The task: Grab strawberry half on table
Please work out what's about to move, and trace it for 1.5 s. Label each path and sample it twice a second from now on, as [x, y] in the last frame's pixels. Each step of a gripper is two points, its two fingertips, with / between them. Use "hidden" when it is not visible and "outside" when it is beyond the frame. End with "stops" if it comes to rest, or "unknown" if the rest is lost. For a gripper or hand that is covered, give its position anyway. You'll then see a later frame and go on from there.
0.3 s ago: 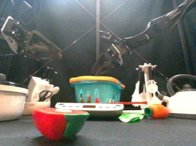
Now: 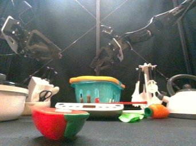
right gripper: [91, 66]/[96, 71] [96, 41]/[82, 59] [65, 83]/[60, 84] [57, 131]/[50, 113]

